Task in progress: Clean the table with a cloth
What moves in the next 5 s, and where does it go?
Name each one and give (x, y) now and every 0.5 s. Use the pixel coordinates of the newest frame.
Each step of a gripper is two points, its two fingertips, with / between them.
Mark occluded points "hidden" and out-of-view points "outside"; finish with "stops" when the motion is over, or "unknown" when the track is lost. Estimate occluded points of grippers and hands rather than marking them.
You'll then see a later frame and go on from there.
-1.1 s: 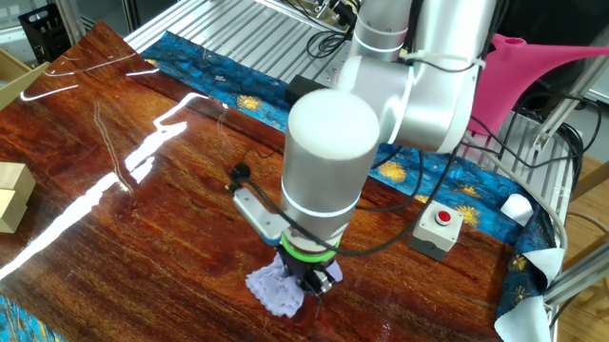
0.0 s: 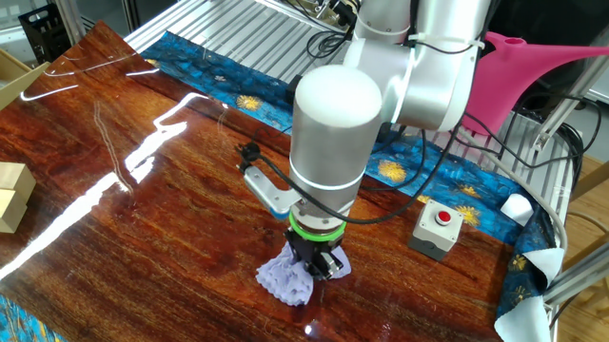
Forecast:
purple cloth: (300, 271) (291, 285) (281, 302) (271, 315) (261, 312) (250, 307) (244, 293) (242, 277) (242, 265) (243, 256) (243, 249)
gripper: (311, 276)/(309, 274) (304, 295)/(302, 292) (293, 311)/(291, 308) (275, 325)/(273, 322) (265, 327)/(263, 324) (256, 311)/(253, 308) (253, 291)/(250, 289) (251, 281)/(248, 278) (251, 267)/(249, 265) (251, 256)/(248, 254) (252, 251)/(250, 250)

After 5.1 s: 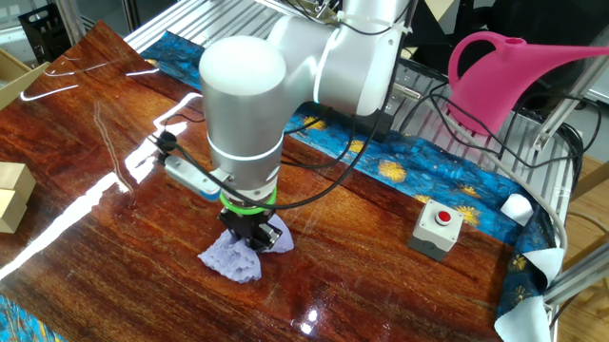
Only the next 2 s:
gripper: (253, 252)/(250, 250) (254, 252)/(251, 250) (260, 257)/(245, 246) (270, 261)/(238, 237) (274, 256)/(237, 230)

